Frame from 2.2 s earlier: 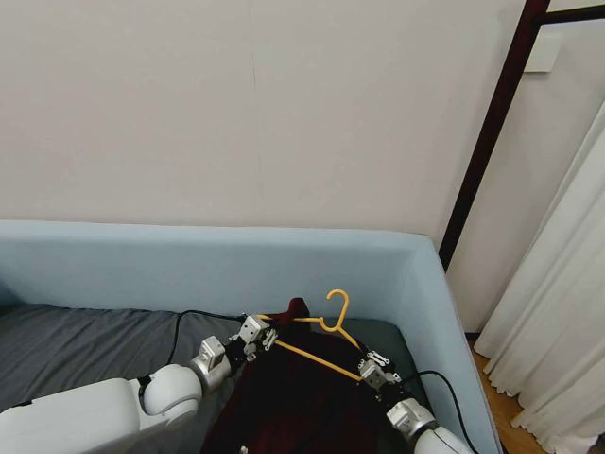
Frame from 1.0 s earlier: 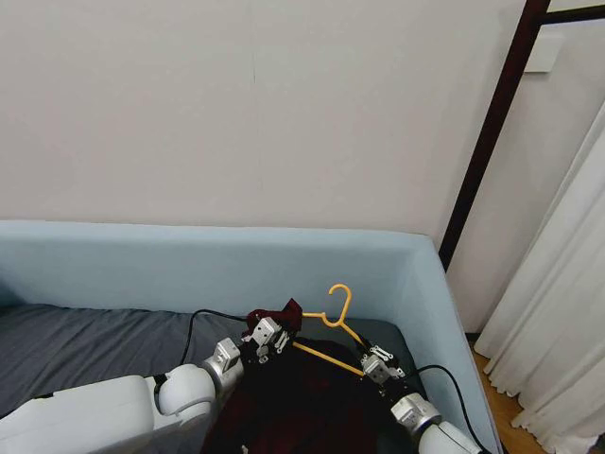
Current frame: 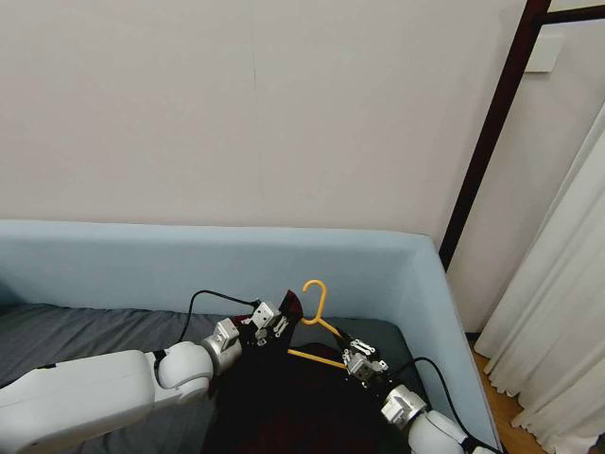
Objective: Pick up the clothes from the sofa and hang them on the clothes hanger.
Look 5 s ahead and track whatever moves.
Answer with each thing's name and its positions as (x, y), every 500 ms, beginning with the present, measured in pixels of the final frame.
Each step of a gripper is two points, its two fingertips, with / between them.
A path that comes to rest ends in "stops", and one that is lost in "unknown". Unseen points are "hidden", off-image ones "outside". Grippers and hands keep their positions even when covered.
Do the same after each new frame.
yellow plastic hanger: (298, 330) (301, 318) (309, 309) (315, 314) (307, 310) (302, 307) (301, 305) (298, 308) (291, 313) (284, 318) (279, 325)
dark red shirt: (297, 386) (294, 379) (291, 375) (295, 377) (294, 376) (291, 375) (291, 377) (291, 380) (290, 384) (289, 389) (287, 392)
robot's left gripper: (298, 310)/(299, 310) (300, 321)/(300, 321) (286, 337)/(297, 361) (261, 279)/(277, 316) (282, 285)/(289, 319) (285, 277)/(293, 309) (280, 291)/(287, 320) (284, 305)/(287, 317) (281, 314)/(281, 315) (270, 321)/(270, 322) (256, 339)/(256, 340)
robot's right gripper: (336, 331)/(335, 332) (335, 318)/(333, 319) (343, 311)/(342, 312) (353, 313)/(351, 314) (345, 306)/(344, 308) (342, 303)/(341, 304) (337, 297)/(336, 299) (334, 298)/(333, 299) (327, 302)/(326, 303) (329, 325)/(320, 337) (373, 348)/(348, 370)

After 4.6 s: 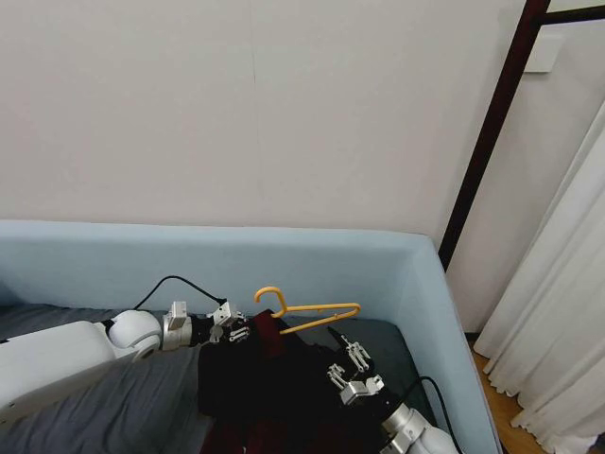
yellow plastic hanger: (283, 319) (278, 327) (273, 335) (268, 342) (268, 342) (267, 343) (264, 346) (262, 349) (274, 347) (283, 355) (283, 350)
robot's left gripper: (267, 324)/(267, 325) (255, 343)/(255, 344) (255, 352)/(256, 353) (254, 350)/(254, 351) (252, 351)/(252, 351) (254, 350)/(254, 350) (247, 351)/(247, 352) (244, 358)/(244, 359) (261, 354)/(261, 355) (268, 366)/(268, 367) (266, 361)/(266, 362)
robot's right gripper: (331, 330)/(319, 344) (378, 353)/(351, 374) (370, 339)/(346, 349) (368, 351)/(346, 360) (355, 358)/(344, 361) (353, 359)/(353, 359) (361, 339)/(361, 339) (364, 311)/(364, 311) (358, 302)/(357, 302) (369, 293)/(369, 293) (359, 290)/(359, 290)

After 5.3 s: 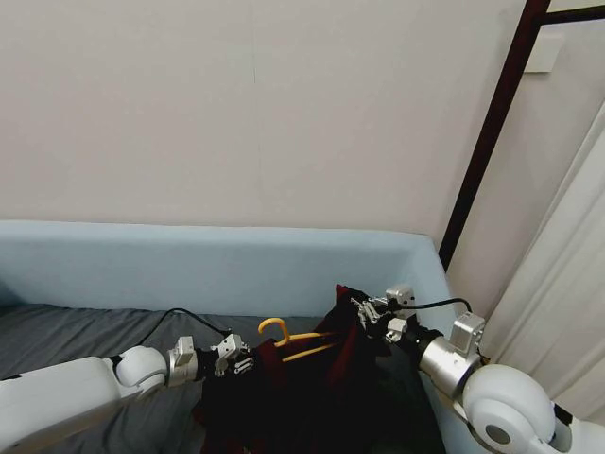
yellow plastic hanger: (284, 347) (298, 311) (304, 282) (301, 267) (298, 261) (302, 269) (306, 277) (305, 273) (302, 265) (306, 252) (305, 246)
dark red shirt: (297, 387) (302, 375) (306, 363) (305, 352) (301, 349) (303, 356) (307, 361) (307, 359) (303, 354) (307, 341) (307, 336)
robot's left gripper: (269, 352)/(269, 352) (280, 318)/(280, 318) (289, 295)/(289, 296) (289, 269)/(289, 270) (274, 258)/(274, 259) (280, 276)/(281, 277) (285, 280)/(285, 281) (284, 277)/(284, 278) (281, 269)/(281, 269) (283, 255)/(283, 256) (281, 245)/(281, 245)
robot's right gripper: (343, 292)/(343, 292) (321, 339)/(321, 339) (339, 306)/(339, 306) (337, 318)/(331, 322) (358, 325)/(332, 341) (366, 295)/(330, 304) (355, 293)/(329, 298) (345, 294)/(339, 295) (334, 315)/(333, 315) (322, 332)/(322, 332) (325, 345)/(317, 352)

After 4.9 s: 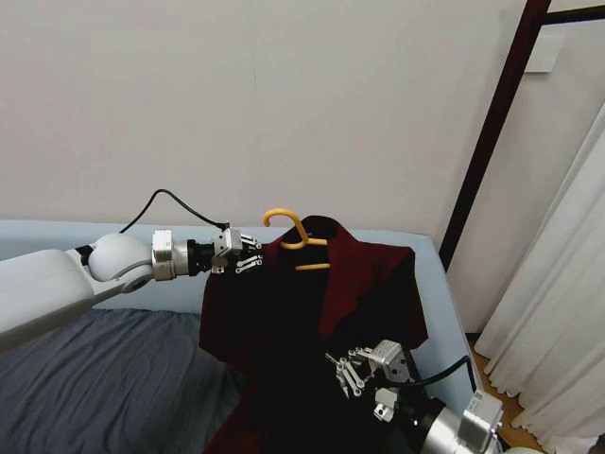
yellow plastic hanger: (307, 248) (297, 241) (296, 276) (308, 298) (322, 314) (325, 316) (324, 307) (334, 290) (341, 276) (344, 272) (339, 276)
dark red shirt: (308, 338) (302, 331) (296, 352) (310, 365) (325, 373) (328, 375) (328, 370) (334, 364) (339, 358) stops
robot's left gripper: (284, 251)/(284, 251) (274, 241)/(275, 241) (272, 277)/(272, 278) (293, 296)/(293, 297) (301, 306)/(301, 307) (303, 306)/(303, 307) (297, 279)/(299, 290) (261, 261)/(270, 298) (239, 270)/(266, 304) (258, 285)/(293, 305) (281, 275)/(316, 292)
robot's right gripper: (322, 340)/(319, 342) (361, 336)/(336, 354) (391, 271)/(351, 300) (376, 292)/(346, 326) (372, 316)/(356, 337) (366, 332)/(364, 336) (360, 327)/(357, 331) (367, 312)/(364, 315) (371, 300)/(368, 302) (372, 300)/(369, 301) (366, 303)/(362, 304)

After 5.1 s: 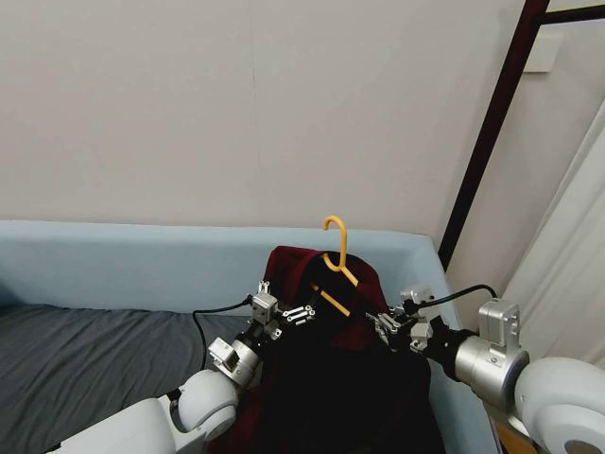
yellow plastic hanger: (337, 277) (340, 274) (340, 273) (337, 275) (331, 279) (335, 276) (338, 275) (359, 236) (412, 194) (496, 164) (579, 134)
dark red shirt: (337, 358) (338, 356) (337, 354) (333, 351) (331, 353) (334, 358) (335, 356) (340, 334) (397, 301) (458, 283) (518, 265)
robot's left gripper: (286, 270)/(319, 287) (298, 272)/(314, 280) (297, 266)/(297, 266) (281, 214)/(281, 214) (294, 244)/(294, 244) (301, 261)/(301, 261) (266, 272)/(284, 287) (207, 301)/(249, 314) (185, 368)/(232, 371) (189, 399)/(240, 403) (196, 395)/(246, 398)
robot's right gripper: (364, 305)/(361, 307) (366, 303)/(363, 305) (368, 302)/(365, 303) (366, 298)/(363, 300) (357, 307)/(354, 309) (362, 305)/(359, 307) (365, 304)/(362, 306) (386, 265)/(383, 266) (430, 229)/(426, 229) (506, 216)/(502, 216) outside/(600, 167)

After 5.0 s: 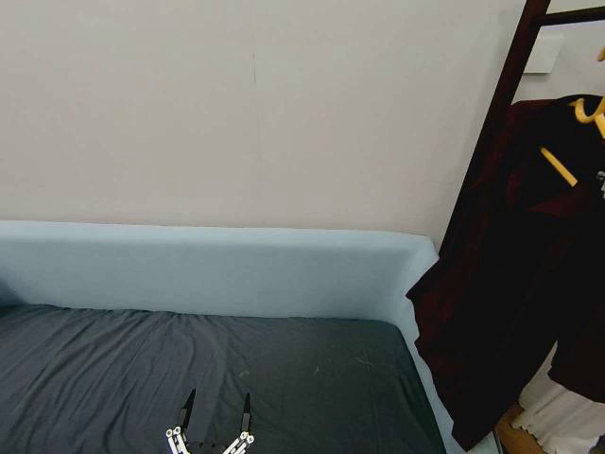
yellow plastic hanger: (579, 134) (597, 157) (600, 172) (591, 106) (590, 80) (577, 63) (573, 50) hidden hidden (561, 62) (559, 64)
dark red shirt: (518, 265) (521, 284) (532, 270) (546, 194) (536, 179) (525, 181) (523, 173) (518, 175) (511, 184) (505, 190) (504, 188)
robot's left gripper: (196, 395)/(246, 398) (220, 397)/(267, 402) (223, 398)/(270, 402) (223, 398)/(270, 402) (221, 397)/(269, 401) (216, 397)/(264, 400) (214, 398)/(262, 401) (217, 397)/(265, 403) (208, 395)/(257, 399) (203, 394)/(252, 398) (199, 394)/(248, 397)
robot's right gripper: outside/(600, 167) outside outside (599, 137)/(593, 137) (603, 113)/(598, 115) (584, 90)/(578, 91) (579, 76)/(574, 77) (561, 75)/(555, 74) (564, 86)/(559, 86) (557, 93)/(542, 92) (575, 73)/(527, 71)

